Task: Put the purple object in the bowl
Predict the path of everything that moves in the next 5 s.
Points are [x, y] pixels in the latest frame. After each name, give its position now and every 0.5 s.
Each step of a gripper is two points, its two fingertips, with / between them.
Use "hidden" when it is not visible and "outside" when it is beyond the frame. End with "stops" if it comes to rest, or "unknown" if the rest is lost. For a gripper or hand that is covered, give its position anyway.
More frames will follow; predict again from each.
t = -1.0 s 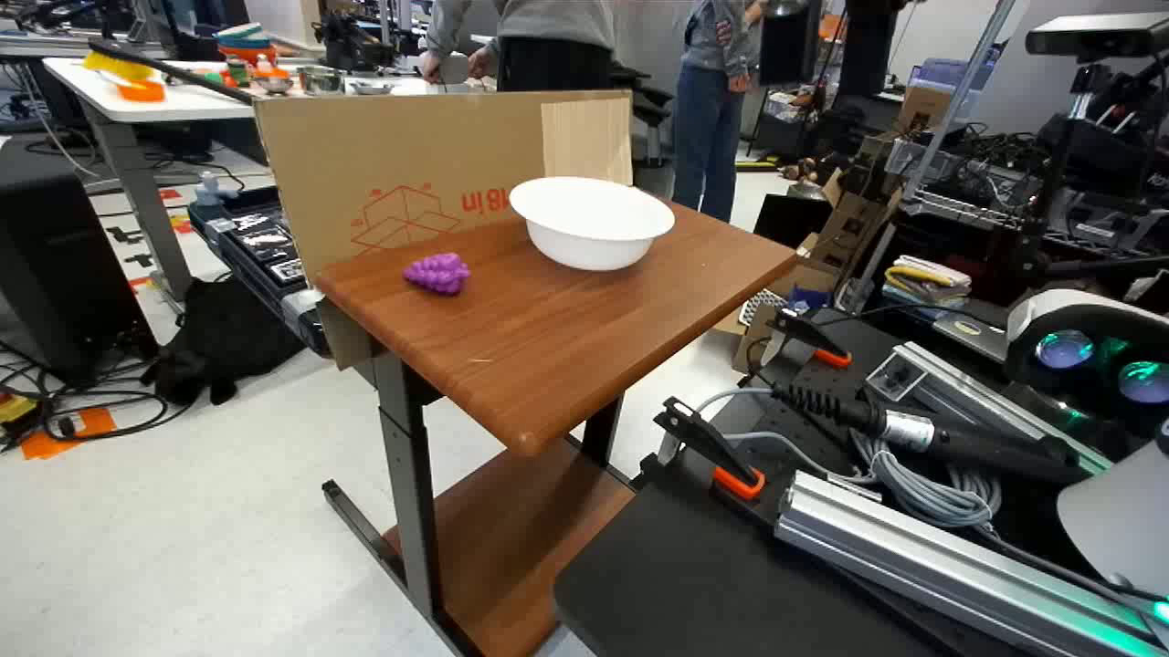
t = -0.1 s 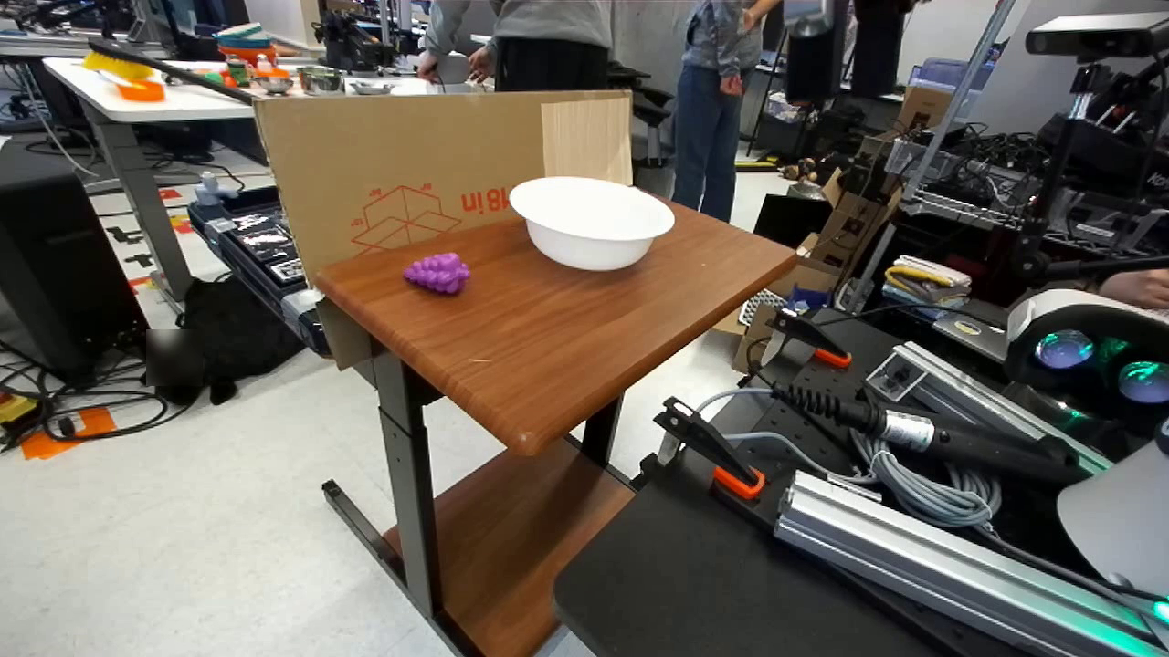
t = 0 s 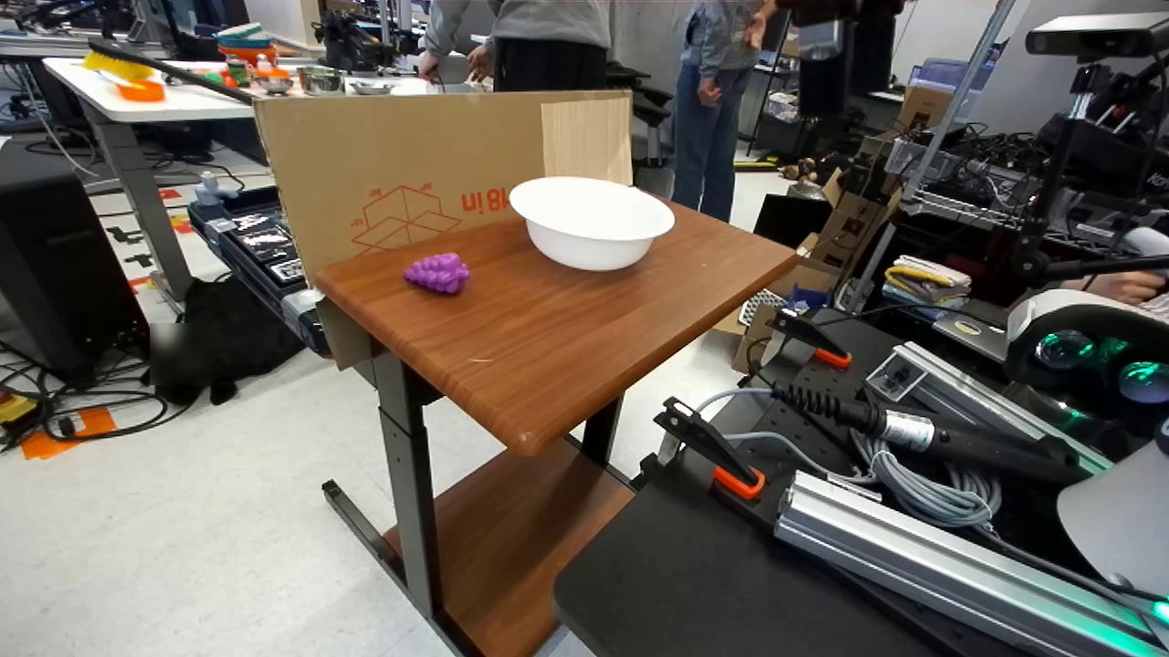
gripper: [867, 92]/[827, 115] [763, 50]/[752, 75] [665, 55]/[640, 82] [562, 92]/[527, 127] [508, 71]/[467, 104] [450, 94]/[395, 119] [448, 134]/[389, 146] [472, 183]/[415, 194] [487, 216]/[430, 228] [485, 227]/[426, 237] [461, 249]/[398, 263]

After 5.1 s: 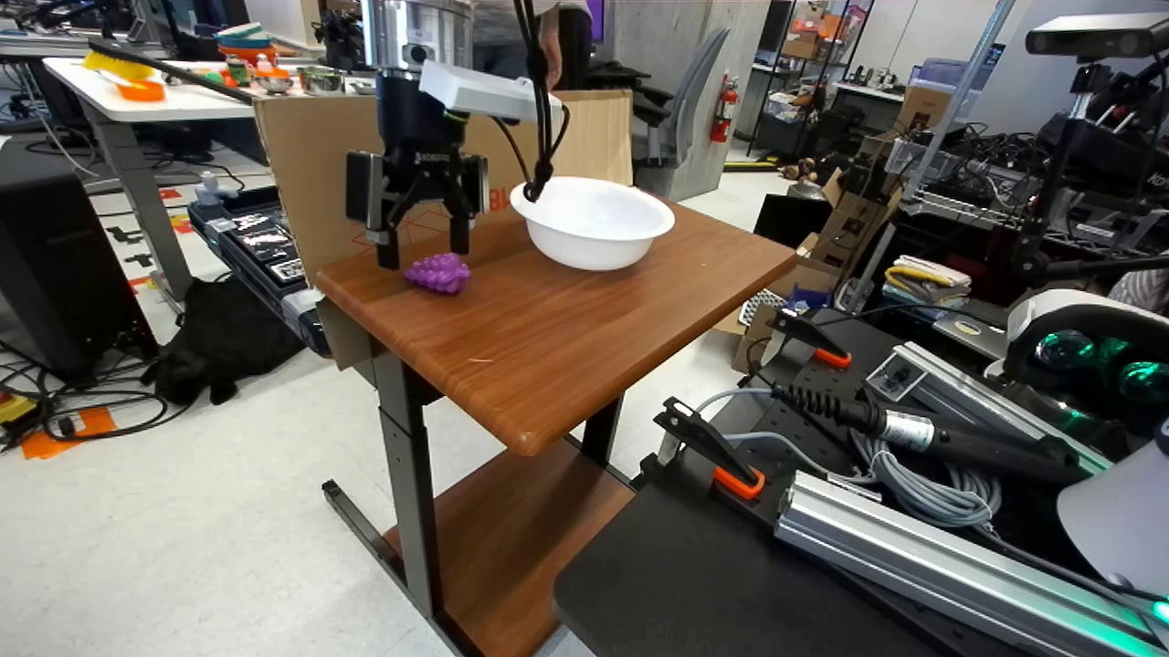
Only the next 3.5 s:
purple toy grapes: [437, 274] [439, 273] [451, 268] [436, 235] [458, 170] [553, 188] [579, 232] [579, 241]
gripper: [460, 252]/[397, 267] [474, 257]/[416, 271] [469, 259]/[441, 265] [457, 239]/[428, 244] [477, 166]/[447, 167] [575, 182]/[550, 183] [604, 206]/[571, 208] [630, 180]/[575, 181]

